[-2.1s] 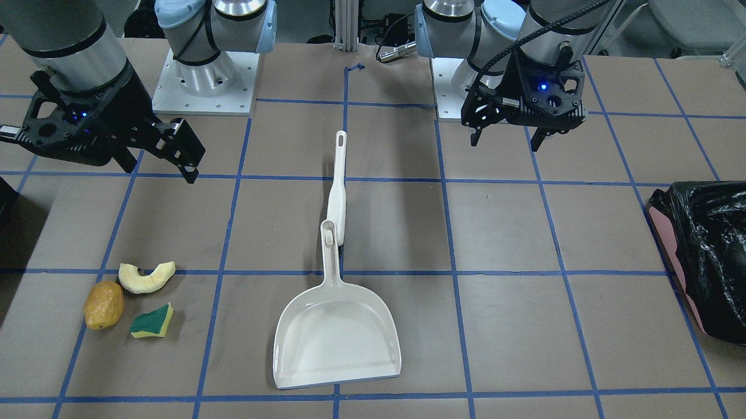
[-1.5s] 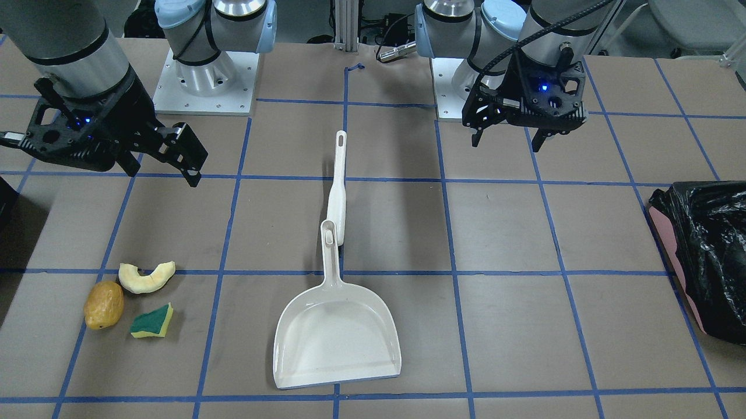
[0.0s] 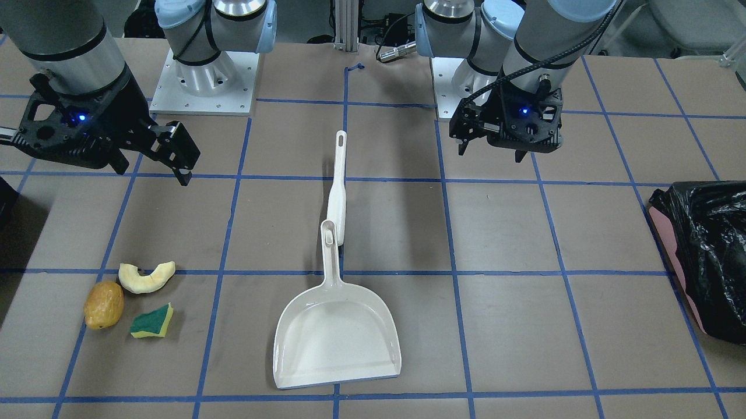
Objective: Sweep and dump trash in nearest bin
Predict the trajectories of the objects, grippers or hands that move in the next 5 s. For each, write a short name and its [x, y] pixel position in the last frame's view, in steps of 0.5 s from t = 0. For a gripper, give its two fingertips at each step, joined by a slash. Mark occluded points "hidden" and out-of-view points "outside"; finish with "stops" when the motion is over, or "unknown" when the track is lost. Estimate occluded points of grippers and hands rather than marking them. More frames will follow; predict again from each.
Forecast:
white hand brush: [338, 196] [338, 196] [338, 196] [338, 196] [338, 196] [338, 196] [338, 196] [338, 196] [335, 196] [343, 192] [361, 187]
robot's left gripper: [514, 158]/[462, 152] [482, 155]/[433, 146] [443, 149]/[397, 140] [409, 146]/[366, 139] [385, 142]/[344, 136] [367, 146]/[327, 140] [364, 155]/[326, 149] [362, 156]/[328, 150] [353, 155]/[331, 151] [349, 155]/[338, 153] [370, 140]/[358, 139]
robot's right gripper: [186, 182]/[128, 171] [182, 184]/[123, 175] [112, 199]/[49, 190] [3, 192]/outside outside outside [73, 267]/[11, 263] [214, 280]/[158, 283] [287, 275]/[236, 282] [325, 260]/[278, 269] [341, 250]/[296, 260]

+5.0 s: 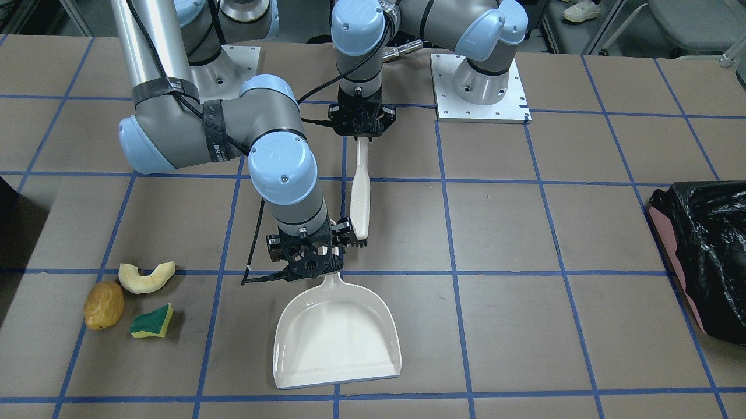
white hand brush: [361, 187] [415, 193] [468, 200] [521, 206] [539, 217] [551, 227] [554, 230] [543, 236] [503, 247] [464, 257] [414, 266]
white dustpan: [336, 327] [336, 327] [336, 327] [336, 327] [336, 327] [336, 328] [335, 331] [302, 330] [198, 323] [95, 315] [18, 304]
robot's left gripper: [370, 139]/[358, 139] [395, 119]/[382, 119] [437, 120]/[424, 120] [516, 139]/[502, 139] [541, 152]/[527, 152] [546, 162]/[531, 162] [548, 165]/[534, 165] [550, 167]/[536, 167] [548, 169]/[533, 170] [493, 184]/[479, 184] [416, 200]/[402, 199]
robot's right gripper: [341, 249]/[296, 259] [348, 240]/[306, 250] [347, 241]/[310, 251] [345, 246]/[315, 254] [340, 247]/[317, 253] [341, 248]/[318, 253] [339, 249]/[322, 253] [302, 257]/[286, 260] [163, 256]/[142, 263] [9, 251]/outside outside

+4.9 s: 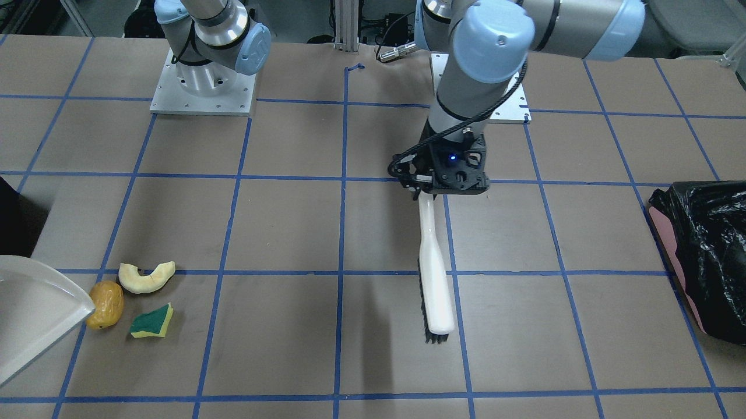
white hand brush: [434, 265] [357, 270] [298, 269] [250, 264] [215, 269] [186, 278] [162, 281] [139, 282] [122, 264] [105, 247] [128, 238]
white dustpan: [17, 310] [20, 287] [28, 275] [38, 269] [46, 269] [52, 272] [57, 276] [62, 280] [69, 279] [76, 278] [82, 275]
brown potato: [104, 305] [104, 305] [104, 305] [104, 305] [104, 305] [104, 305] [105, 308] [106, 312] [92, 301] [78, 291] [79, 284]
green and yellow sponge: [152, 321] [152, 321] [152, 321] [152, 321] [152, 321] [152, 321] [137, 328] [123, 335] [111, 322] [100, 309] [100, 300]
pale curved melon slice: [147, 278] [147, 278] [147, 278] [147, 278] [147, 278] [147, 278] [140, 273] [133, 269] [135, 262] [138, 256] [142, 251]
robot's left gripper: [435, 197]/[420, 197] [363, 207]/[349, 207] [292, 203]/[278, 204] [246, 202]/[232, 203] [210, 209]/[196, 210] [188, 221]/[174, 222] [178, 231]/[163, 232] [146, 227]/[131, 227] [113, 206]/[98, 206] [89, 186]/[72, 186] [118, 183]/[103, 184]
robot's right gripper: outside outside outside outside outside outside outside outside outside outside [4, 227]/outside

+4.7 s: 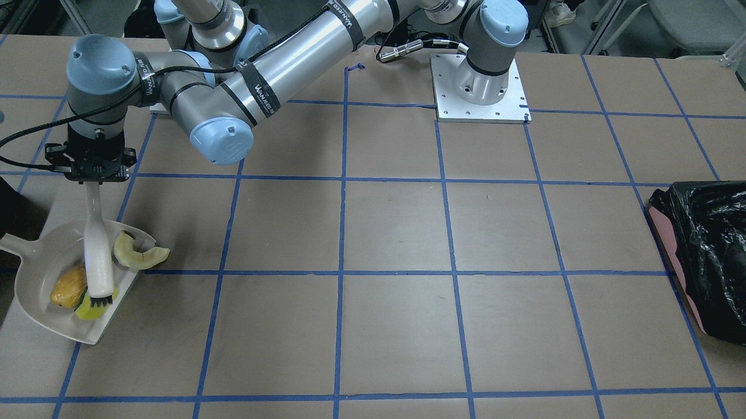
white hand brush: [97, 239] [156, 238] [181, 232] [183, 224] [167, 231] [142, 245] [117, 257] [99, 258] [114, 261] [129, 263] [144, 277]
white dustpan: [79, 277] [85, 273] [86, 272] [85, 273] [83, 274] [82, 274] [82, 275] [82, 275] [88, 275] [94, 276] [95, 276]
brown potato: [71, 286] [85, 281] [93, 282] [98, 286] [96, 291] [91, 297] [85, 303] [75, 308] [84, 309] [94, 309] [96, 309]
green and yellow sponge: [94, 303] [104, 298] [111, 300] [115, 304] [116, 310] [114, 317] [113, 323] [110, 325] [117, 319] [125, 314] [128, 312]
pale curved melon slice: [139, 253] [145, 249] [147, 249] [148, 250] [138, 255] [123, 261] [111, 265] [111, 257] [114, 262] [117, 267] [119, 269]
robot's left gripper: [98, 183]/[82, 183] [148, 185]/[133, 187] [185, 182]/[172, 186] [172, 172]/[159, 176] [150, 176]/[136, 179] [131, 192]/[116, 194] [118, 207]/[103, 208] [97, 205]/[81, 206] [83, 180]/[67, 182] [107, 184]/[91, 185] [162, 236]/[147, 237]
robot's right gripper: outside [8, 224]/outside [11, 224]/outside [7, 226]/outside [5, 226]/outside [5, 227]/outside [5, 227]/outside [5, 225]/outside [8, 225]/outside [14, 229]/[3, 243] [26, 236]/[15, 251]

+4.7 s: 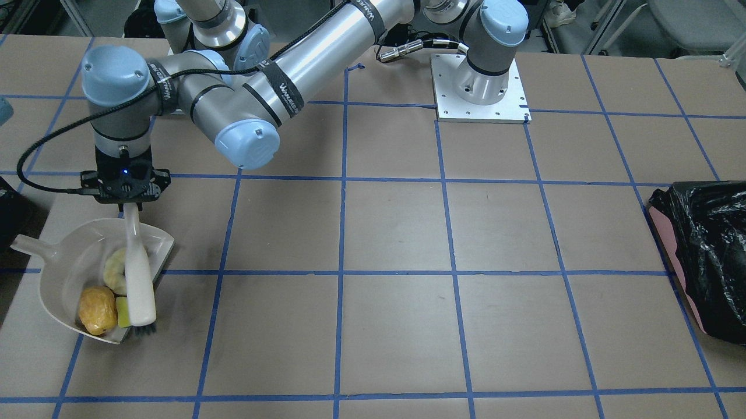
white hand brush: [136, 264] [151, 288] [165, 311] [171, 327] [149, 314] [126, 300] [168, 309] [212, 318] [265, 320] [304, 275] [339, 227]
white dustpan: [97, 276] [94, 275] [92, 275] [90, 275] [90, 275] [91, 276] [90, 277] [88, 278] [86, 278] [62, 272] [37, 265]
brown potato: [98, 310] [95, 309] [92, 308] [88, 307] [80, 307] [72, 307] [71, 309] [69, 310] [65, 312] [38, 312] [9, 312]
green and yellow sponge: [128, 312] [127, 312] [127, 312] [124, 310] [113, 303] [103, 296] [100, 293] [98, 290] [95, 288] [64, 287] [30, 285]
pale curved melon slice: [119, 269] [118, 269] [118, 269] [117, 268] [114, 266] [111, 263] [111, 260] [112, 256] [112, 254] [87, 248] [61, 243]
robot's left gripper: [136, 209]/[121, 210] [185, 256]/[170, 257] [197, 266]/[183, 268] [179, 272]/[164, 273] [159, 271]/[144, 271] [136, 245]/[121, 245] [124, 225]/[108, 224] [163, 237]/[147, 238] [258, 247]/[242, 250] [328, 202]/[314, 203] [355, 161]/[343, 162]
robot's right gripper: [19, 233]/[9, 248] [28, 234]/[18, 249] [29, 233]/[19, 247] [17, 228]/[6, 242] [17, 227]/[5, 241] [17, 227]/[6, 241] [18, 226]/[7, 241] [19, 226]/[8, 240] [15, 228]/[3, 242] [11, 218]/outside outside

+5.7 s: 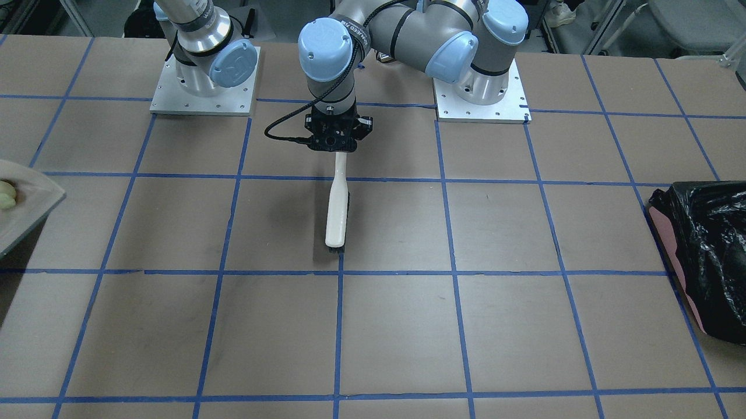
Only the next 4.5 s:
robot's left gripper: [349, 145]/[338, 144] [352, 145]/[341, 144] [353, 149]/[341, 148] [354, 149]/[343, 148] [357, 148]/[345, 147] [361, 148]/[342, 147] [372, 156]/[332, 154] [388, 172]/[344, 170] [460, 190]/[409, 194] [520, 191]/[464, 193]

